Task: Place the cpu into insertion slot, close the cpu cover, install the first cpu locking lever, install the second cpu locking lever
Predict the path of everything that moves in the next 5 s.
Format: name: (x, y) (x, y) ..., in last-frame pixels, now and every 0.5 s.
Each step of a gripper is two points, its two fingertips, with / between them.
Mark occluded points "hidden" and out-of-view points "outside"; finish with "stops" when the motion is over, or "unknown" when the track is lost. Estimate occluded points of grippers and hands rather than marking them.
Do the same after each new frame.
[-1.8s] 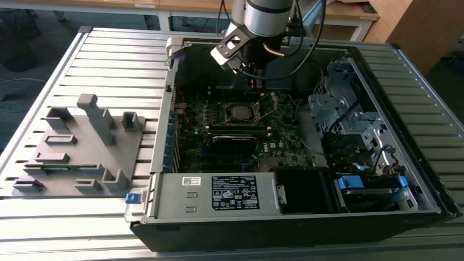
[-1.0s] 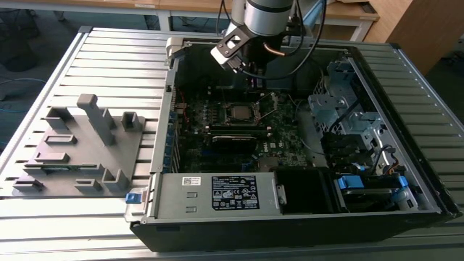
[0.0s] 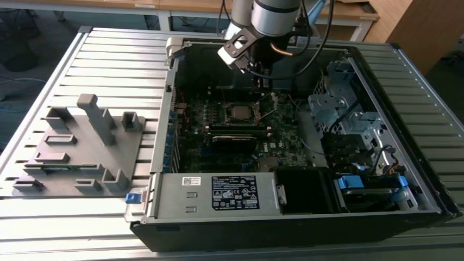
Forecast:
gripper: (256, 96)/(256, 96) (260, 96)/(260, 96) (261, 96)/(261, 96) (262, 95)/(262, 95) (262, 95)/(262, 95) (262, 95)/(262, 95) (264, 95)/(264, 95) (267, 95)/(267, 95) (270, 95)/(270, 95) stops

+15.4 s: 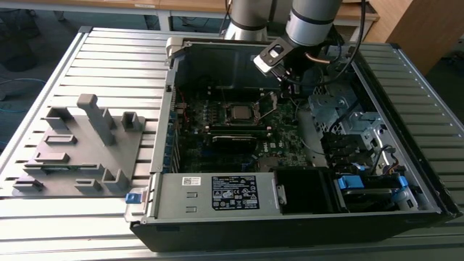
metal cpu socket cover: (265, 106) (264, 105) (262, 104) (259, 103) (256, 102) (248, 108) (242, 112) stops
gripper: (281, 100)/(281, 100) (278, 100)/(278, 100) (274, 100)/(274, 100) (270, 100)/(270, 100) (265, 100)/(265, 100) (260, 100)/(260, 100) (256, 100)/(256, 100) stops

